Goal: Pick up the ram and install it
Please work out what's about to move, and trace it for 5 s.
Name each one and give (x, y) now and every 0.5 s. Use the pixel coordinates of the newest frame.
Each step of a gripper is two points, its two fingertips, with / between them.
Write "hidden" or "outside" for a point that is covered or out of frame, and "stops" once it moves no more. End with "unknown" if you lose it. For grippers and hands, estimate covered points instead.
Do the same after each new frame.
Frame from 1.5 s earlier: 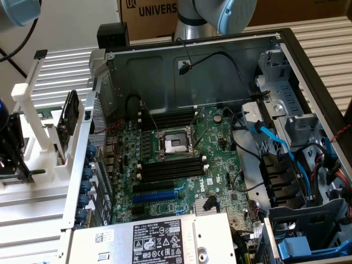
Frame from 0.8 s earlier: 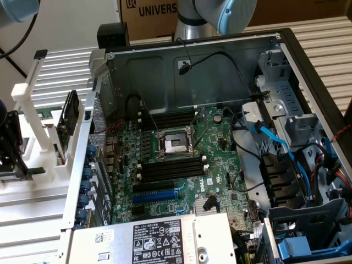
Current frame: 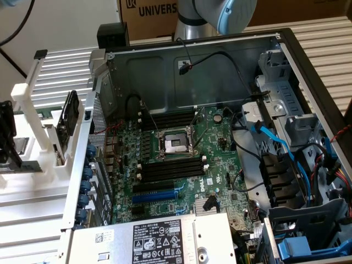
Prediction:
green RAM stick: (7, 168) (5, 165) (4, 162) (2, 158) (0, 155) (0, 146) (0, 138) (0, 130) (0, 127) (0, 123) (0, 117)
black robot gripper: (16, 168)/(17, 164) (13, 164)/(14, 161) (9, 161)/(10, 157) (6, 158)/(7, 154) (3, 155)/(4, 151) outside outside outside outside outside outside

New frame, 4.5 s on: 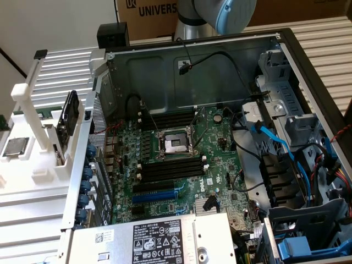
green RAM stick: (0, 123) (0, 117) (0, 112) (0, 106) (0, 101) (11, 94) (28, 86) (46, 78) (63, 72) (80, 68) (96, 65)
black robot gripper: outside outside outside outside (3, 98)/(5, 95) (15, 94)/(16, 90) (34, 86)/(35, 82) (53, 78)/(54, 75) (71, 72)/(71, 68) (88, 67)/(89, 63) (104, 64)/(105, 60)

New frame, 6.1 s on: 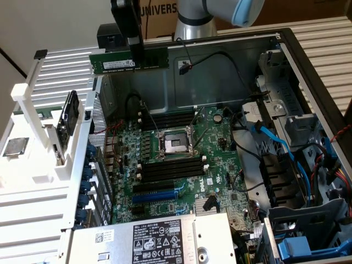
green RAM stick: (130, 61) (139, 64) (148, 67) (157, 71) (166, 74) (168, 79) (168, 85) (169, 90) (169, 96) (169, 99) (169, 101)
black robot gripper: (138, 61)/(138, 57) (147, 64)/(147, 60) (157, 67)/(156, 63) (166, 71)/(166, 67) (175, 74)/(175, 70) (177, 79)/(177, 75) (178, 85)/(177, 81) (178, 90)/(178, 86) (179, 96)/(178, 92) (179, 99)/(178, 95) (178, 101)/(178, 97)

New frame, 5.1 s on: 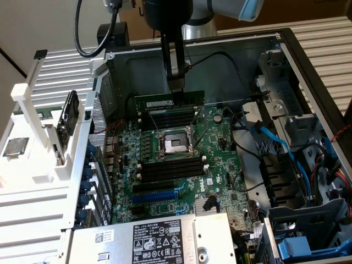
green RAM stick: (169, 101) (169, 101) (169, 101) (169, 102) (169, 102) (169, 105) (169, 109) (169, 116) (169, 121) (169, 126) (169, 130)
black robot gripper: (178, 101)/(178, 97) (178, 101)/(178, 97) (178, 101)/(178, 98) (178, 102)/(178, 98) (178, 103)/(178, 99) (178, 105)/(177, 101) (178, 110)/(177, 106) (178, 117)/(177, 113) (178, 122)/(177, 118) (178, 127)/(177, 123) (178, 130)/(177, 127)

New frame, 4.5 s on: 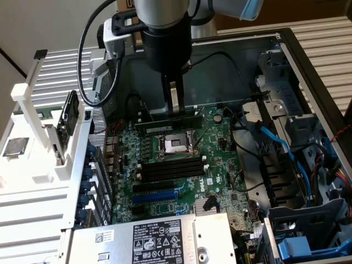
green RAM stick: (169, 126) (169, 130) (169, 132) (169, 134) (170, 139) (171, 144) (172, 148) (172, 153) (173, 154) stops
black robot gripper: (178, 127)/(177, 123) (178, 130)/(177, 127) (178, 133)/(178, 129) (178, 134)/(178, 130) (179, 139)/(179, 135) (182, 144)/(181, 140) (184, 149)/(183, 145) (184, 153)/(184, 150) (185, 154)/(184, 151) stops

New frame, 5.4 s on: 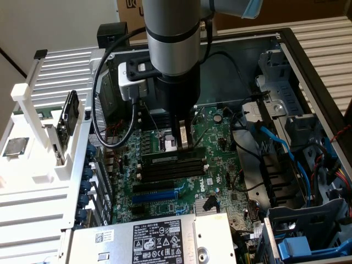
black robot gripper: (185, 157)/(185, 153) (184, 157)/(184, 153) (183, 156)/(183, 152) (183, 157)/(183, 153) (184, 159)/(183, 155) (182, 160)/(182, 156) (182, 161)/(181, 157) stops

